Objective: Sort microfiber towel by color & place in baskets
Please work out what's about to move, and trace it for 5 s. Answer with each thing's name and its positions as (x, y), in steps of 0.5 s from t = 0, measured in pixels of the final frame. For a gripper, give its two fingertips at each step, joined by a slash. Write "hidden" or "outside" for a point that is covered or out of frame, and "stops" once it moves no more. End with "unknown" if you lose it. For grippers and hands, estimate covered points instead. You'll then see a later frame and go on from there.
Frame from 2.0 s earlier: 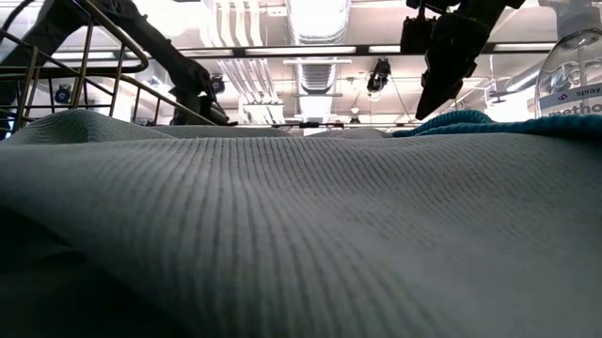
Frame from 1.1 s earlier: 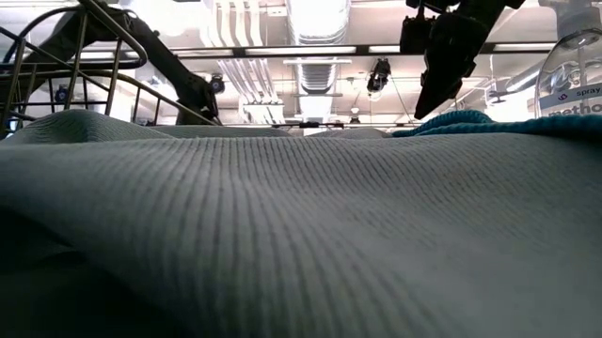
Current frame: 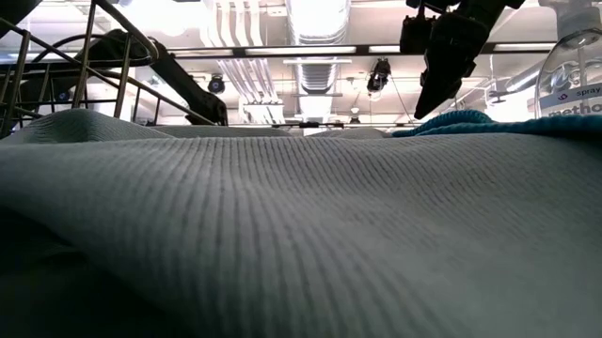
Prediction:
green microfiber towel: hidden hidden hidden hidden hidden hidden (193, 133) (181, 114) (171, 86) (150, 61) (113, 55)
gold wire basket: (85, 84) (85, 84) (83, 83) (78, 81) (73, 78) stops
left gripper: (203, 163)/(229, 161) (207, 163)/(231, 161) (212, 164)/(228, 162) (215, 164)/(222, 164) (214, 161)/(219, 161) (212, 154)/(217, 154) (194, 122)/(199, 121) (183, 73)/(189, 72) outside outside outside

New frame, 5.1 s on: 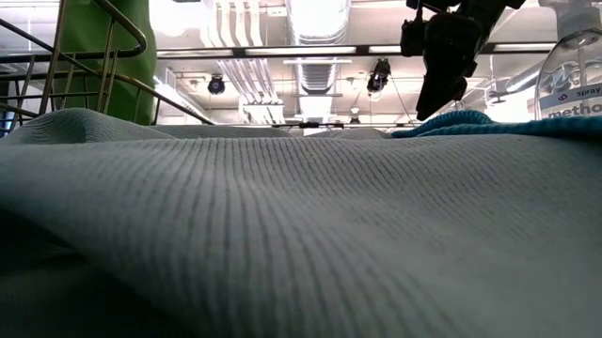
green microfiber towel: (105, 54) (89, 56) (74, 56) (67, 57) (55, 56) (45, 53) hidden hidden hidden (5, 71) (13, 64)
right gripper: (416, 118)/(421, 121) (417, 119)/(423, 122) (422, 121)/(428, 124) (443, 134)/(450, 136) (454, 142)/(462, 144) (451, 141)/(459, 143) (451, 140)/(459, 142) (451, 139)/(458, 141) stops

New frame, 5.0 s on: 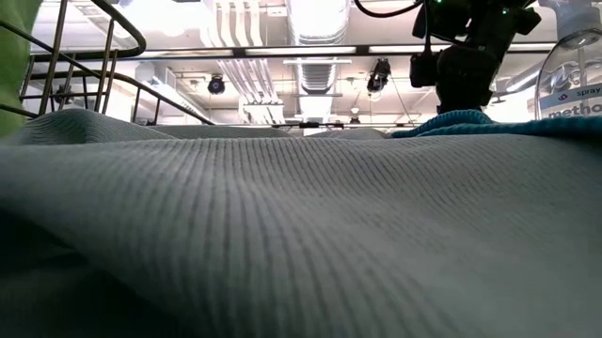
left gripper: outside outside outside outside outside (119, 32)/(138, 27) (123, 47)/(139, 41) (124, 61)/(139, 56) (121, 55)/(136, 50) (114, 50)/(130, 45) (109, 58)/(127, 52)
right gripper: (447, 137)/(454, 139) (444, 136)/(451, 138) (404, 129)/(410, 131) (374, 130)/(384, 139) (354, 152)/(369, 157) (313, 158)/(331, 162) (317, 155)/(336, 158) (326, 158)/(345, 161) (329, 160)/(348, 163) stops

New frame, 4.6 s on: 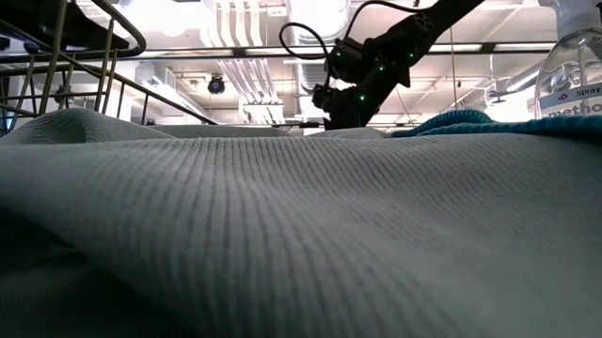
left gripper: (113, 49)/(129, 44) (109, 61)/(126, 54) (104, 73)/(124, 64) (102, 80)/(122, 69) outside outside outside outside outside outside outside
right gripper: (329, 161)/(348, 163) (330, 161)/(349, 164) (331, 162)/(350, 165) (333, 163)/(352, 166) (336, 166)/(355, 168) (339, 168)/(358, 170) (340, 169)/(358, 171) (340, 168)/(359, 170) (341, 167)/(360, 169) (344, 169)/(363, 171) (347, 173)/(366, 175)

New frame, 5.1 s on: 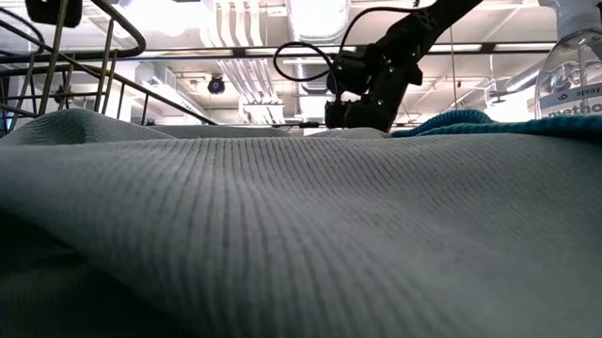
left gripper: outside outside outside outside outside outside outside outside outside (61, 102)/(99, 75) (88, 108)/(127, 86)
right gripper: (348, 174)/(367, 176) (355, 180)/(373, 181) (359, 183)/(376, 185) (359, 183)/(376, 185) (359, 183)/(376, 185) (359, 183)/(376, 185) (359, 183)/(376, 185) (359, 183)/(376, 185) (359, 184)/(376, 186) (362, 186)/(379, 188) (367, 192)/(384, 194)

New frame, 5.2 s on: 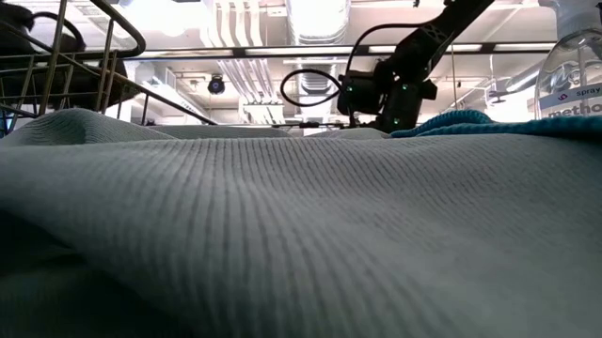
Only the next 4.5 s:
left gripper: (100, 111)/(138, 91) (112, 127)/(146, 117) (110, 121)/(145, 107) stops
right gripper: (369, 194)/(386, 196) (367, 193)/(384, 195) (362, 191)/(377, 193) (357, 188)/(372, 190) (340, 180)/(355, 182) (323, 173)/(336, 176) (317, 172)/(330, 175) (313, 176)/(325, 179) (309, 181)/(318, 184) (287, 168)/(294, 171)

